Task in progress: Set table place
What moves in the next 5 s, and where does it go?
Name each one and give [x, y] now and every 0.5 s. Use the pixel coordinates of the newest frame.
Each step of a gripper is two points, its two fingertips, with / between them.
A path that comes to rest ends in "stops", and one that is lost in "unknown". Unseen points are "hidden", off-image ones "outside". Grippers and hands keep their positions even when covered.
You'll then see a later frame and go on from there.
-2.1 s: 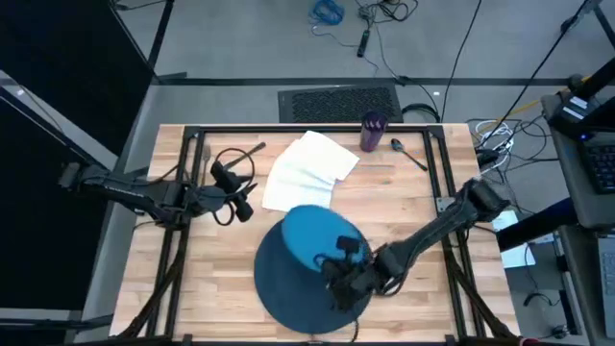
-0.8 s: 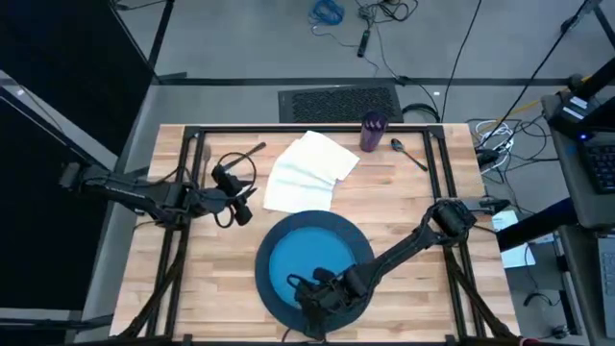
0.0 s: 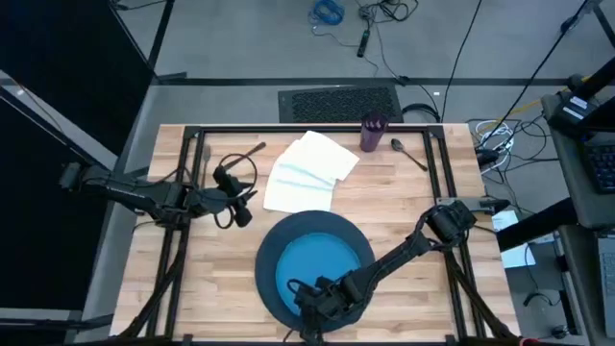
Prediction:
left gripper: [254, 184]/[258, 191] [253, 182]/[258, 189] [255, 188]/[260, 195] [265, 183]/[269, 190] [276, 172]/[279, 179] [274, 180]/[277, 187] [271, 183]/[274, 189] [272, 186]/[273, 189] [279, 189]/[279, 192] [295, 179]/[296, 182] [294, 178]/[295, 181]
right gripper: [308, 304]/[311, 316] [308, 297]/[311, 310] [332, 262]/[336, 274] [355, 235]/[358, 249] [338, 186]/[333, 196] [335, 175]/[331, 185] [335, 175]/[331, 185] [335, 175]/[331, 185] [334, 179]/[330, 188] [336, 187]/[332, 197] [338, 196]/[333, 206]

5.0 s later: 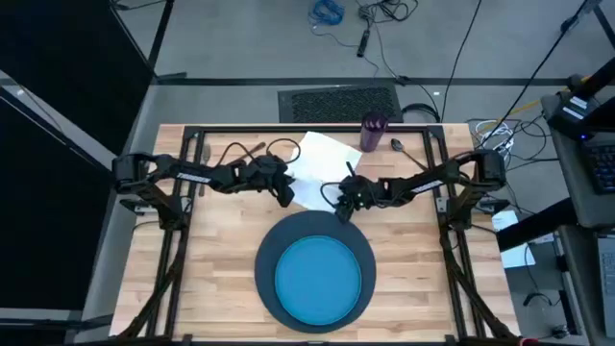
left gripper: [294, 178]/[295, 181] [294, 177]/[295, 180] [296, 176]/[296, 179] [297, 175]/[298, 178] [300, 173]/[301, 175] [296, 166]/[297, 169] [291, 166]/[292, 169] [293, 164]/[294, 167] [298, 158]/[299, 161] stops
right gripper: [338, 196]/[333, 207] [335, 196]/[331, 206] [336, 197]/[332, 205] [336, 198]/[333, 203] [332, 194]/[330, 197] [326, 187]/[325, 190] [326, 188]/[325, 191] [330, 184]/[330, 186] [338, 174]/[337, 177] [342, 170]/[341, 173] [339, 175]/[338, 178]

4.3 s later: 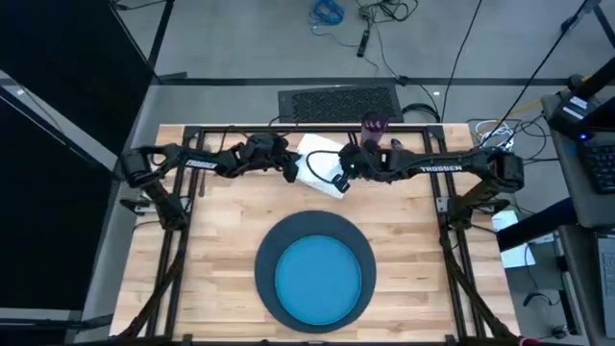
left gripper: [301, 154]/[302, 157] [302, 157]/[303, 160] [303, 161]/[304, 164] [301, 172]/[301, 175] [297, 176]/[297, 179] [291, 175]/[295, 180] [285, 175]/[292, 183] stops
right gripper: [343, 168]/[342, 171] [340, 173]/[339, 176] [337, 178]/[336, 181] [332, 183]/[331, 185] [330, 184]/[329, 186] [330, 184]/[329, 186] [332, 180]/[330, 186] [334, 172]/[331, 179] [335, 164]/[331, 172] [336, 156]/[332, 164] [337, 149]/[332, 157]

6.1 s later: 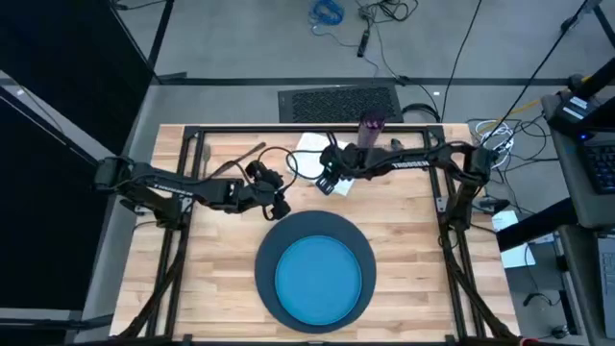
left gripper: [284, 177]/[291, 184] [283, 178]/[290, 185] [282, 179]/[289, 185] [279, 180]/[286, 186] [275, 154]/[282, 161] [288, 148]/[292, 159] [298, 146]/[298, 160] [304, 147]/[301, 161] [303, 149]/[301, 158] stops
right gripper: [328, 164]/[323, 172] [329, 169]/[324, 176] [331, 173]/[326, 181] stops

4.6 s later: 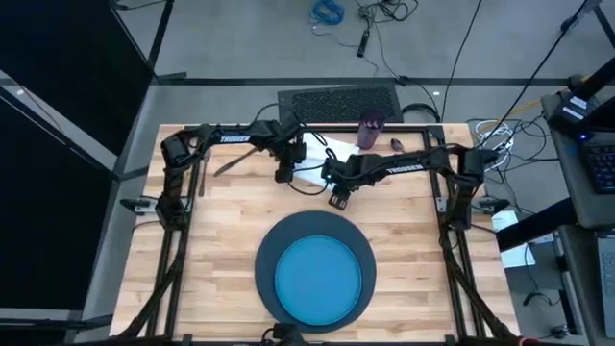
white napkin: [324, 162] [324, 162] [325, 162] [325, 161] [322, 160] [319, 161] [314, 163] [310, 166] [308, 169] [306, 173] [306, 175]
left gripper: [303, 151]/[302, 155] [303, 151]/[302, 155] [303, 151]/[302, 155] [303, 151]/[302, 155] [302, 151]/[301, 155] [298, 151]/[298, 155] [294, 154]/[293, 157] [290, 156]/[289, 160] stops

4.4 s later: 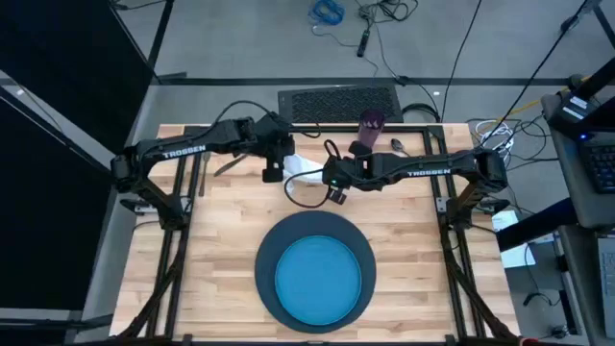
right gripper: [330, 181]/[328, 185] [329, 184]/[327, 188] [329, 188]/[327, 191] [329, 190]/[327, 194] [329, 189]/[328, 193] [330, 187]/[327, 195] [331, 183]/[326, 194] [327, 186]/[321, 196] [322, 190]/[316, 200] [319, 193]/[315, 200] [318, 190]/[316, 194]

